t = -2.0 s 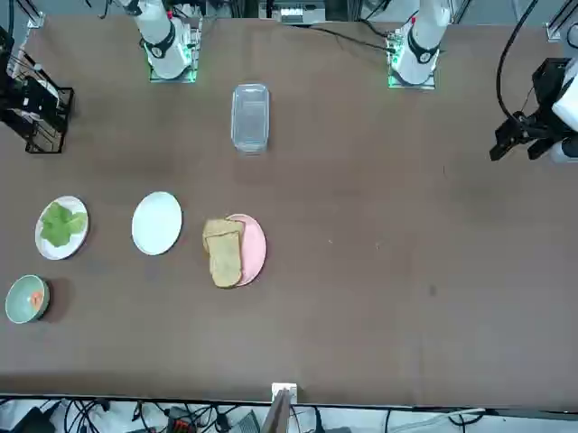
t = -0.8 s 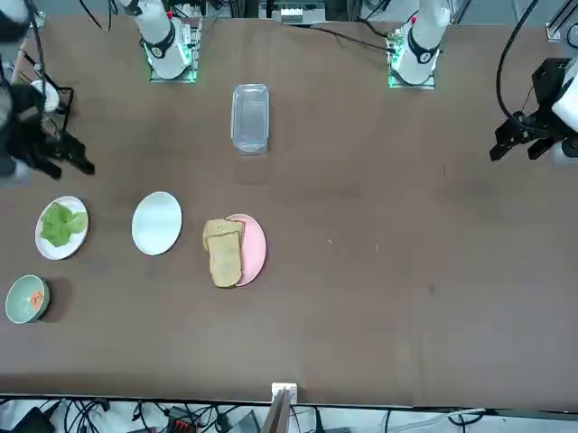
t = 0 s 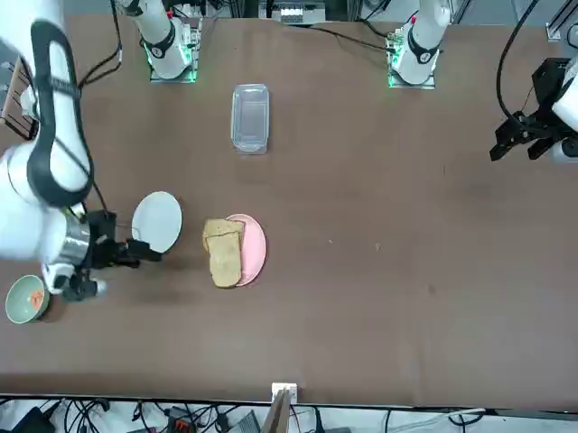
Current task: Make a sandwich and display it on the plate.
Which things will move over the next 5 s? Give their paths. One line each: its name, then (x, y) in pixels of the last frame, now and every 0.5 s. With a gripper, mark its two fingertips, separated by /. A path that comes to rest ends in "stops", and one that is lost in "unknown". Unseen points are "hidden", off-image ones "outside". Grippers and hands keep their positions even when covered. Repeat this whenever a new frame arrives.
left gripper: (162, 257)/(139, 264) (183, 273)/(170, 281) (197, 279)/(187, 287) (207, 279)/(199, 287) (215, 280)/(209, 287) (219, 279)/(213, 287) (222, 280)/(217, 287) stops

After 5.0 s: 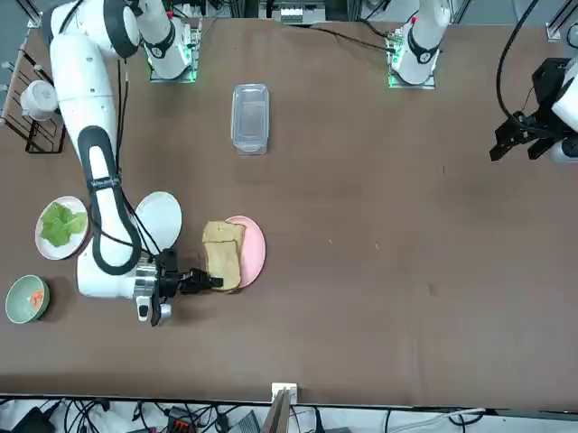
light bread slice: (222, 266) (208, 259) (163, 247) (145, 232) (148, 221) (149, 220) (152, 221) (154, 222) stops
left gripper: (223, 281)/(221, 286) (209, 273)/(207, 278) (159, 263)/(158, 266) (140, 248)/(139, 252) (144, 238)/(142, 241) (145, 236)/(144, 239) (149, 237)/(147, 240) stops

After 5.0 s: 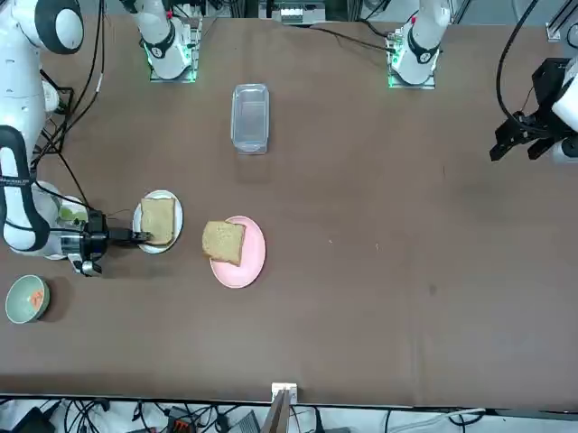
green bowl: (27, 300) (27, 300) (27, 300) (27, 300) (27, 300) (27, 300) (27, 300) (26, 300) (20, 300) (26, 297) (59, 287)
pink-orange meat pieces: (36, 299) (36, 299) (36, 299) (36, 299) (36, 299) (36, 299) (36, 299) (35, 299) (26, 301) (31, 297) (49, 291)
left gripper: (151, 235)/(148, 242) (141, 235)/(140, 246) (129, 238)/(132, 250) (115, 241)/(115, 255) (87, 256)/(76, 272) (62, 270)/(48, 278) (56, 277)/(42, 283) (56, 281)/(45, 285) (45, 284)/(41, 286) (52, 279)/(49, 282) (82, 267)/(79, 271)

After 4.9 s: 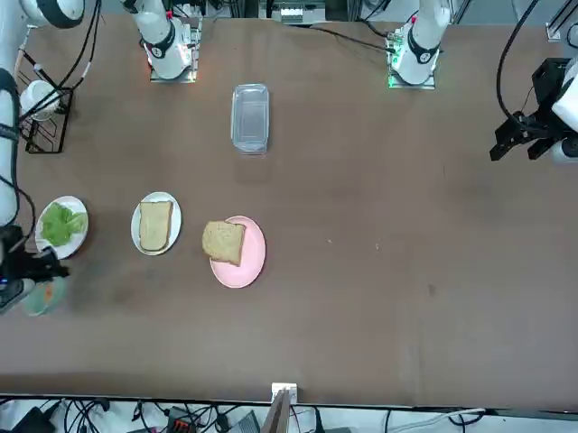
green bowl: (43, 292) (107, 271) (146, 248) (154, 228) (154, 220) (154, 215) (154, 214) (154, 214) (151, 215) (147, 214) (144, 213)
left gripper: (69, 272)/(66, 275) (123, 255)/(120, 258) (156, 235)/(154, 238) (163, 217)/(160, 221) (160, 213)/(157, 217) (156, 210)/(154, 213) (154, 208)/(152, 212) (152, 207)/(150, 211) (147, 208)/(145, 212) (143, 207)/(141, 211) (139, 206)/(137, 209)

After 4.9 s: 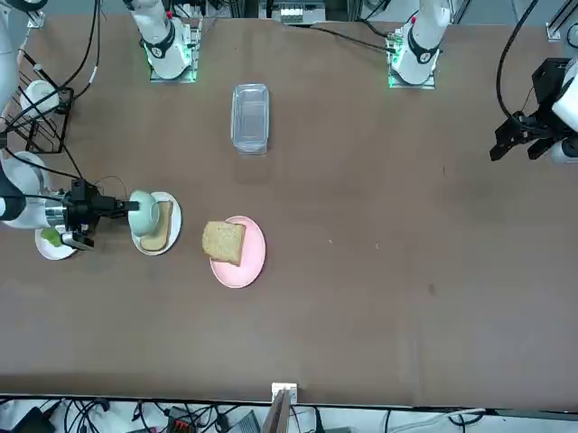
green bowl: (144, 213) (144, 214) (143, 216) (142, 216) (142, 215) (142, 213) (142, 212) (140, 212) (138, 213) (117, 226) (88, 245)
left gripper: (139, 206)/(137, 209) (140, 206)/(138, 210) (139, 207)/(137, 210) (137, 205)/(135, 209) (136, 204)/(134, 207) (135, 202)/(133, 206) (135, 200)/(133, 204) (132, 199)/(130, 203) (130, 199)/(128, 202) (112, 209)/(111, 212) (90, 226)/(88, 230)

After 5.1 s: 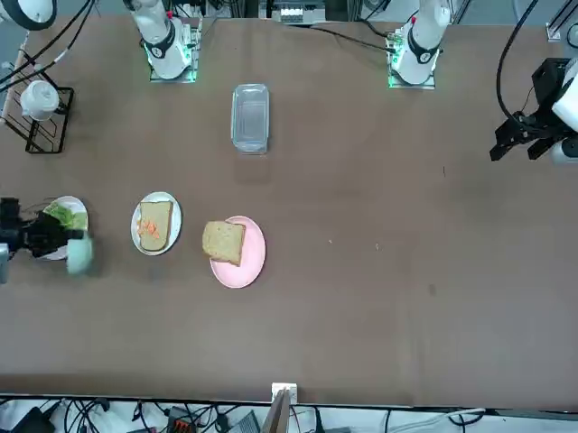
green bowl: (79, 253) (39, 280) (23, 294) (31, 295) (37, 297) (41, 295) stops
left gripper: (84, 234)/(81, 237) (57, 260)/(54, 264) (48, 275)/(45, 278) (55, 277)/(52, 281) (62, 279)/(57, 281) (70, 277)/(57, 281) (65, 270)/(49, 274) (51, 244)/(34, 247) (58, 220)/(41, 223) (68, 211)/(51, 215) (68, 210)/(53, 214)

